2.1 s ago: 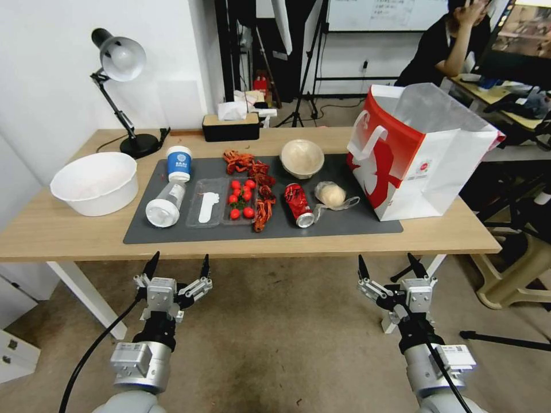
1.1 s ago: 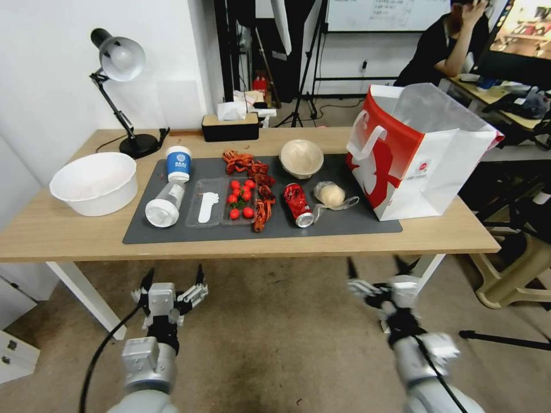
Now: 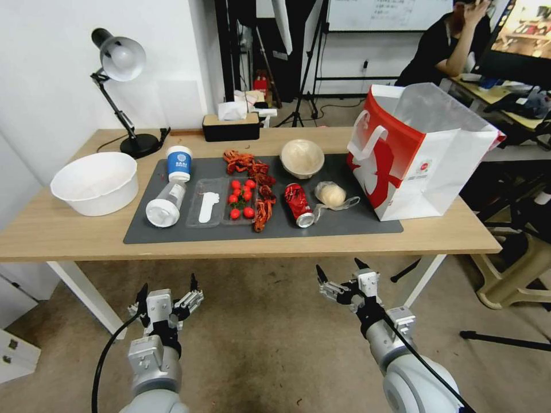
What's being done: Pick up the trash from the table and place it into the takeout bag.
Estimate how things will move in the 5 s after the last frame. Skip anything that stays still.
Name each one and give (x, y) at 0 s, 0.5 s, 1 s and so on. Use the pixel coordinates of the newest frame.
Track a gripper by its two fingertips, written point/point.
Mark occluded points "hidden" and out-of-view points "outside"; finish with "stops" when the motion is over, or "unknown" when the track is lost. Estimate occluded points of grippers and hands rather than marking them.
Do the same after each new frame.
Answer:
bun in plastic wrap: (332, 196) (332, 196) (332, 196) (332, 195) (330, 194) (329, 192) (365, 151) (401, 110) (430, 77) hidden hidden
robot's left gripper: (148, 284)/(193, 275) (148, 283)/(192, 273) (155, 276)/(199, 268) (150, 276)/(194, 267) (148, 276)/(192, 267) (146, 276)/(190, 266) (145, 274)/(190, 264) (141, 276)/(186, 266) stops
robot's right gripper: (355, 258)/(318, 264) (370, 204)/(329, 212) (363, 182)/(329, 187) (354, 183)/(321, 187) (346, 190)/(317, 192) (334, 192)/(321, 193) (343, 143)/(341, 143) (422, 74)/(419, 73) (442, 81)/(419, 79) (452, 90)/(406, 88) (421, 83)/(377, 83)

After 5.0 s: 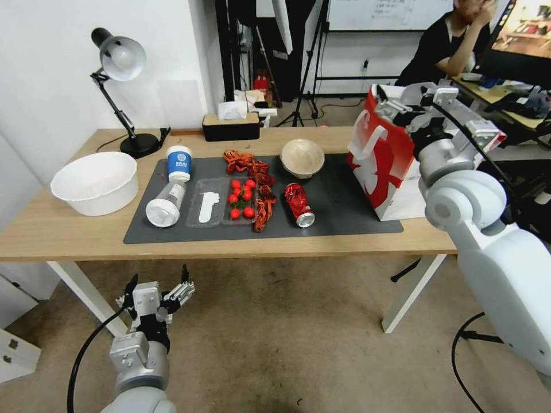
crushed red can: (299, 205) (299, 205) (299, 205) (299, 205) (299, 205) (299, 205) (299, 205) (299, 205) (297, 204) (311, 177) (384, 101)
robot's left gripper: (138, 275)/(185, 265) (139, 275)/(186, 266) (140, 272)/(187, 263) (145, 267)/(191, 260) (146, 267)/(192, 259) (154, 265)/(199, 258) (151, 263)/(196, 256) stops
robot's right gripper: (421, 83)/(377, 83) (399, 152)/(355, 157) (400, 241)/(358, 243) (391, 251)/(351, 252) (381, 250)/(342, 252) (358, 205)/(323, 208) (327, 190)/(294, 191) (315, 202)/(283, 205) (309, 205)/(283, 207) (304, 205)/(290, 206) (392, 91)/(370, 95)

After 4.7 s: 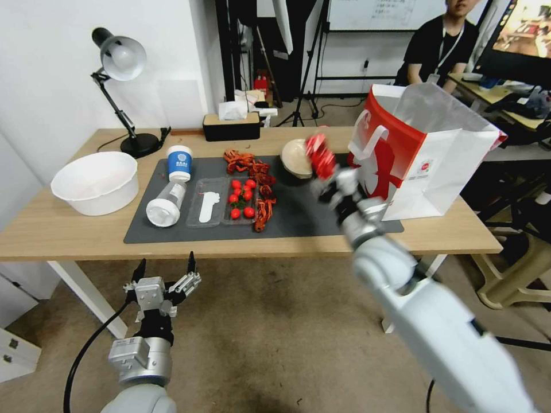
crushed red can: (322, 159) (426, 63) (425, 109) hidden hidden hidden hidden hidden hidden hidden hidden
robot's right gripper: (325, 169)/(309, 172) (434, 70)/(410, 72) (460, 81)/(432, 82) (455, 89)/(406, 91) (405, 113)/(362, 115) (387, 155)/(345, 160) (394, 220)/(353, 224) (347, 190)/(323, 176) (318, 175)/(306, 147) (318, 179)/(308, 151) (305, 174)/(297, 155)

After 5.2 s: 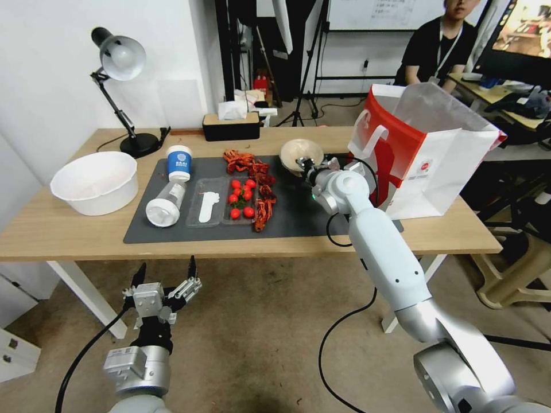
beige paper bowl: (301, 157) (296, 145) (326, 71) (434, 56) hidden hidden hidden hidden hidden hidden hidden
robot's left gripper: (147, 264)/(193, 257) (144, 263)/(191, 256) (143, 264)/(190, 255) (144, 263)/(191, 255) (147, 260)/(194, 253) (145, 261)/(192, 253) (144, 260)/(191, 252) (146, 256)/(193, 251) (145, 254)/(193, 249) (142, 232)/(188, 227) (134, 201)/(174, 201)
robot's right gripper: (303, 171)/(298, 158) (306, 160)/(306, 160) (349, 90)/(349, 90) (451, 76)/(450, 76) (461, 87)/(436, 84) (417, 101)/(375, 94) (386, 160)/(346, 167) (389, 222)/(350, 226) (387, 238)/(348, 239) (382, 237)/(343, 238) (374, 235)/(335, 237)

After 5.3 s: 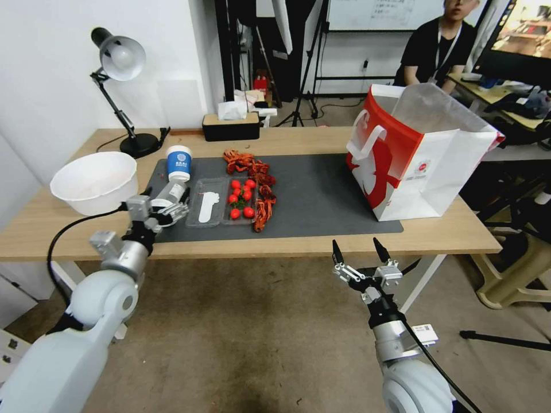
clear plastic cup with white lid: (166, 205) (166, 202) (165, 199) (191, 180) (259, 135) (326, 91) (393, 87) (434, 91) hidden hidden hidden
robot's left gripper: (156, 188)/(192, 189) (151, 197)/(186, 196) (152, 201)/(187, 201) (154, 197)/(182, 196) (183, 126)/(211, 134) (296, 87)/(323, 100) (398, 76)/(426, 96) (417, 81)/(442, 111) (392, 72)/(423, 103) (291, 103)/(323, 126) (206, 145)/(243, 158)
robot's right gripper: (375, 238)/(336, 240) (379, 241)/(340, 243) (383, 241)/(344, 242) (384, 240)/(344, 241) (385, 239)/(345, 240) (388, 242)/(347, 242) (391, 249)/(351, 249) stops

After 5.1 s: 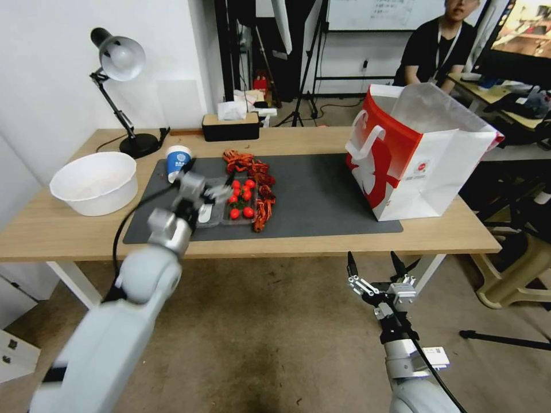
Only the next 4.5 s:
blue and white paper cup: (179, 164) (179, 164) (179, 164) (179, 164) (179, 164) (179, 164) (179, 164) (179, 164) (181, 160) (213, 125)
robot's left gripper: (194, 161)/(232, 172) (155, 201)/(197, 205) (129, 235)/(174, 234) (139, 244)/(183, 242) (169, 174)/(205, 175) (171, 145)/(204, 147) (161, 151)/(193, 153) (158, 155)/(189, 155) (169, 161)/(192, 160) (207, 122)/(218, 122)

